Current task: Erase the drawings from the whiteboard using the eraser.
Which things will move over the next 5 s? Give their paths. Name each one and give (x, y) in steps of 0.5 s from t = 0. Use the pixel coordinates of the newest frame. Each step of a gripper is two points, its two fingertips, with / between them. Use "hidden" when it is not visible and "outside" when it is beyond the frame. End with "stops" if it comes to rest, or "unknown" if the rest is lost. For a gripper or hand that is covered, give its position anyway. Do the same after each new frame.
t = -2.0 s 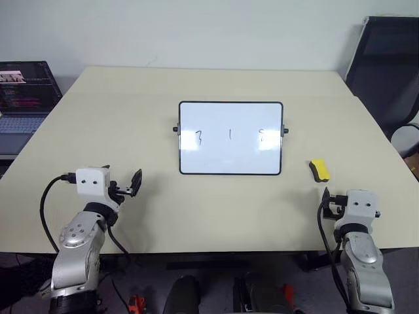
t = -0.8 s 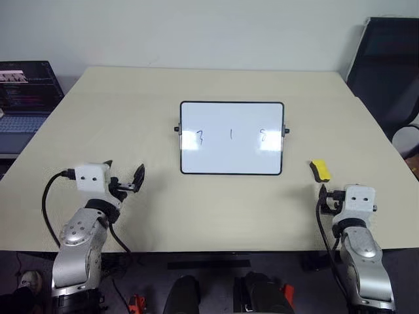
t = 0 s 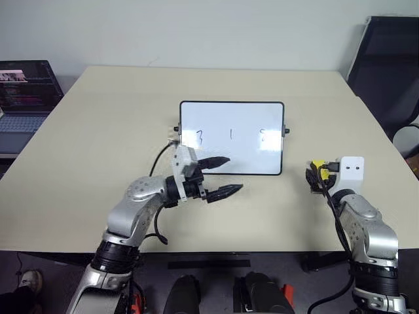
yellow and black eraser: (319, 171) (319, 171) (321, 170) (323, 169) (325, 162) (291, 121) (263, 126) (262, 133) (267, 141) (272, 148) (255, 133)
left gripper: (230, 159)/(243, 186) (244, 164)/(254, 192) (242, 164)/(253, 192) (242, 163)/(252, 192) (236, 157)/(249, 184) (227, 137)/(248, 155) (218, 135)/(239, 152) (214, 138)/(235, 155) (210, 144)/(231, 161) (206, 150)/(227, 167) (195, 148)/(219, 162)
right gripper: (306, 169)/(338, 167) (307, 168)/(336, 167) (310, 166)/(334, 167) (314, 164)/(330, 165) (316, 156)/(333, 158) (282, 117)/(299, 118) (255, 124)/(271, 123) (254, 131)/(269, 130) (258, 139)/(274, 137) (263, 146)/(279, 144) (247, 133)/(262, 130)

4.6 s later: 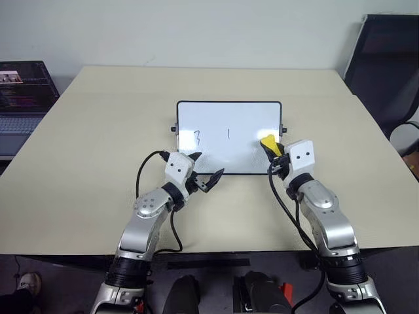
yellow and black eraser: (272, 147) (251, 130) (233, 124) (231, 149) (239, 153) (239, 150) (211, 130) (198, 120) (200, 128) (199, 151) (199, 135)
left gripper: (202, 152)/(225, 168) (194, 147)/(217, 160) (187, 143)/(211, 154) (187, 142)/(212, 154) (187, 142)/(212, 154) (181, 145)/(207, 155) (164, 149)/(191, 155) (169, 150)/(195, 156) stops
right gripper: (263, 145)/(278, 143) (243, 130)/(258, 127) (226, 125)/(240, 121) (223, 150)/(237, 145) (231, 154)/(245, 149) (230, 150)/(244, 145) (203, 132)/(217, 126) (190, 122)/(204, 115) (194, 131)/(206, 124) (194, 155)/(205, 147) (193, 139)/(205, 130)

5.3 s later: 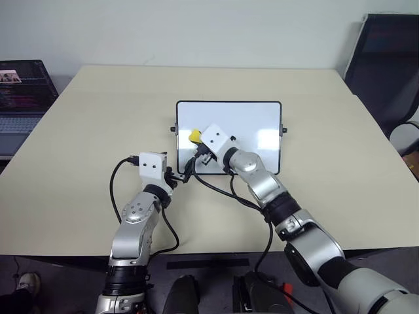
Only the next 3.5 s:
yellow and black eraser: (200, 139) (239, 147) (258, 153) (310, 162) (322, 171) (322, 175) (321, 177) (319, 177)
left gripper: (166, 152)/(194, 157) (173, 150)/(198, 157) (173, 154)/(198, 161) (218, 160)/(234, 182) (244, 174)/(250, 204) (249, 180)/(251, 211) (247, 178)/(249, 209) (244, 173)/(248, 203)
right gripper: (193, 143)/(205, 135) (230, 147)/(245, 142) (249, 152)/(265, 149) (302, 162)/(318, 160) (314, 171)/(330, 168) (313, 173)/(330, 171) (310, 172)/(333, 171) (308, 170)/(338, 171)

